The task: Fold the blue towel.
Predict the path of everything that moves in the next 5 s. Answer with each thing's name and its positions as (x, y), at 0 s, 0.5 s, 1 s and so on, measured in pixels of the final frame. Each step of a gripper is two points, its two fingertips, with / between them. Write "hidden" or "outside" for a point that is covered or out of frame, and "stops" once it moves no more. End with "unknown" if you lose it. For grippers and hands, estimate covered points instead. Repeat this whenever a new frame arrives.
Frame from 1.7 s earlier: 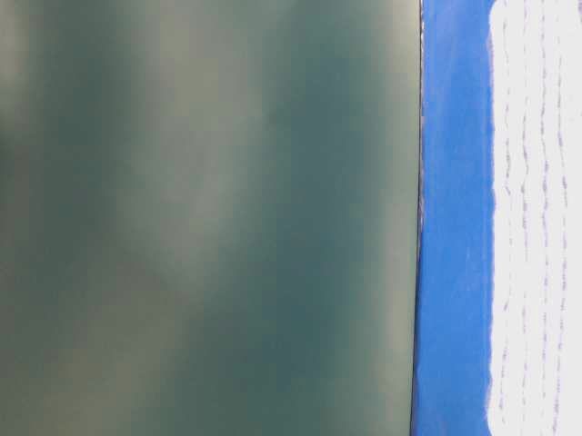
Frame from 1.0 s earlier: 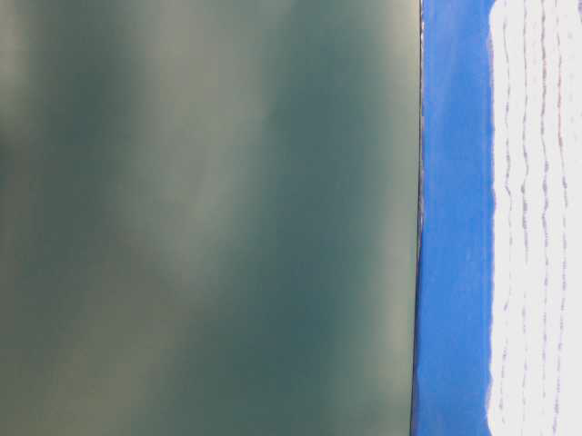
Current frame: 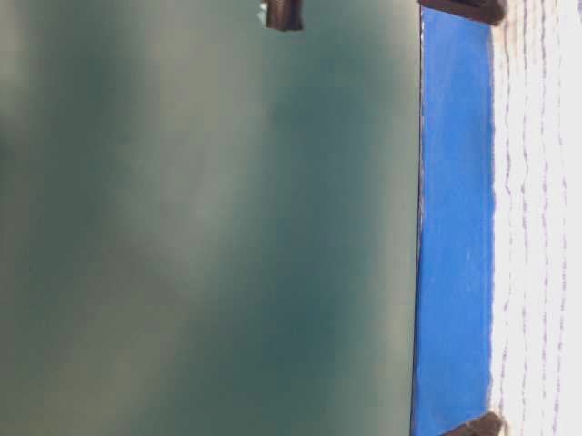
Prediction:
blue-striped white towel: (538, 218) (533, 219) (528, 220) (521, 220) (518, 217) (535, 190) (560, 147) (579, 114) (579, 114) (579, 114) (577, 140)
left gripper: (495, 415)/(499, 424) (481, 413)/(485, 421) (466, 411)/(472, 418) (456, 418)/(462, 424) outside outside outside outside outside outside outside
right gripper: (496, 22)/(502, 15) (480, 24)/(485, 18) (463, 27)/(469, 22) (450, 24)/(456, 19) outside outside outside outside outside outside outside

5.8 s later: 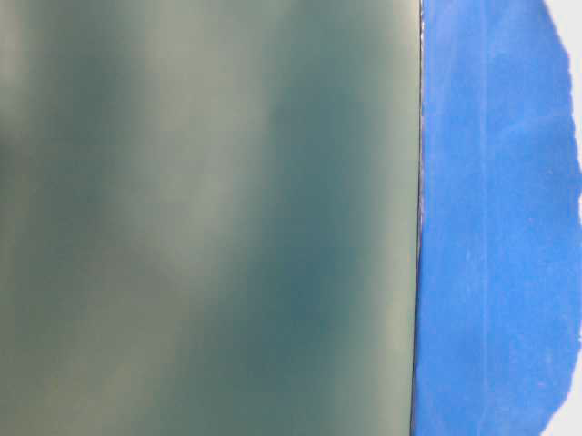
blue-striped white towel: (573, 182) (487, 209) (473, 211) (466, 213) (463, 158) (457, 103) (460, 56) (500, 106) (518, 154) (523, 176) (525, 188)
left gripper: outside outside outside (386, 360)/(394, 367) (402, 147)/(412, 155) (400, 51)/(411, 58) outside (554, 33)/(567, 41) (576, 151)/(580, 160) (531, 209)/(567, 230) (459, 270)/(504, 294)
right gripper: outside outside outside (328, 47)/(334, 42) (311, 139)/(316, 135) (314, 153)/(320, 150) (339, 101)/(344, 97) (356, 150)/(362, 146) (362, 196)/(368, 193) (346, 195)/(353, 191) (331, 166)/(338, 161)

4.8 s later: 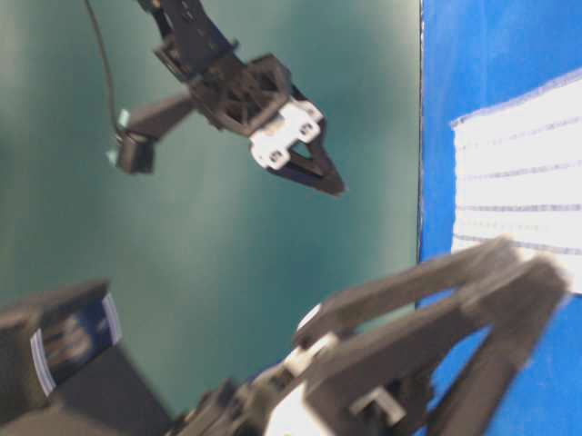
blue-striped white towel: (526, 188) (524, 189) (522, 190) (522, 190) (522, 190) (522, 190) (521, 190) (521, 190) (509, 188) (490, 185) (499, 178)
left gripper: (506, 243)/(558, 271) (394, 307)/(428, 325) (283, 370)/(298, 380) (303, 332)/(313, 339) (362, 273)/(371, 278) (436, 236)/(444, 241) (459, 233)/(465, 238) (461, 236)/(467, 241) (439, 239)/(445, 243) (404, 242)/(410, 246) (446, 252)/(455, 258)
right gripper: (337, 194)/(344, 190) (321, 127)/(331, 120) (305, 60)/(318, 51) (326, 74)/(336, 67) (368, 109)/(374, 104) (446, 136)/(453, 131) (463, 141)/(469, 136) (463, 140)/(469, 134) (438, 131)/(444, 126) (398, 121)/(405, 116) (419, 87)/(427, 81)

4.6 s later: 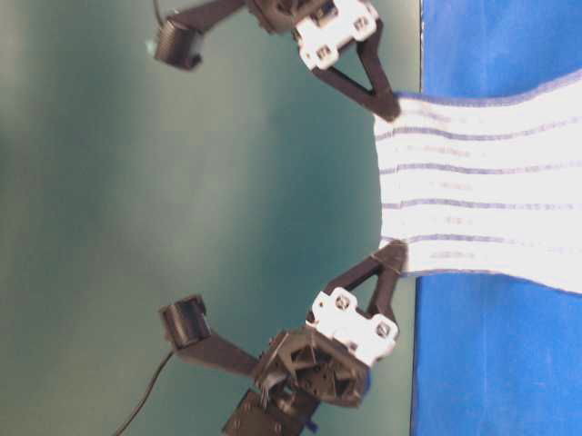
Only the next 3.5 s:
blue-striped white towel: (486, 184) (503, 176) (534, 163) (557, 167) (561, 177) stops
left gripper: (397, 243)/(403, 247) (459, 255)/(468, 261) (529, 267)/(542, 276) (571, 283)/(579, 295) (575, 292)/(580, 329) (484, 329)/(494, 372) (338, 387)/(350, 400) outside
right gripper: (390, 119)/(397, 114) (427, 79)/(435, 73) (497, 54)/(508, 46) (558, 48)/(567, 39) (568, 53)/(580, 37) (563, 58)/(580, 36) outside outside

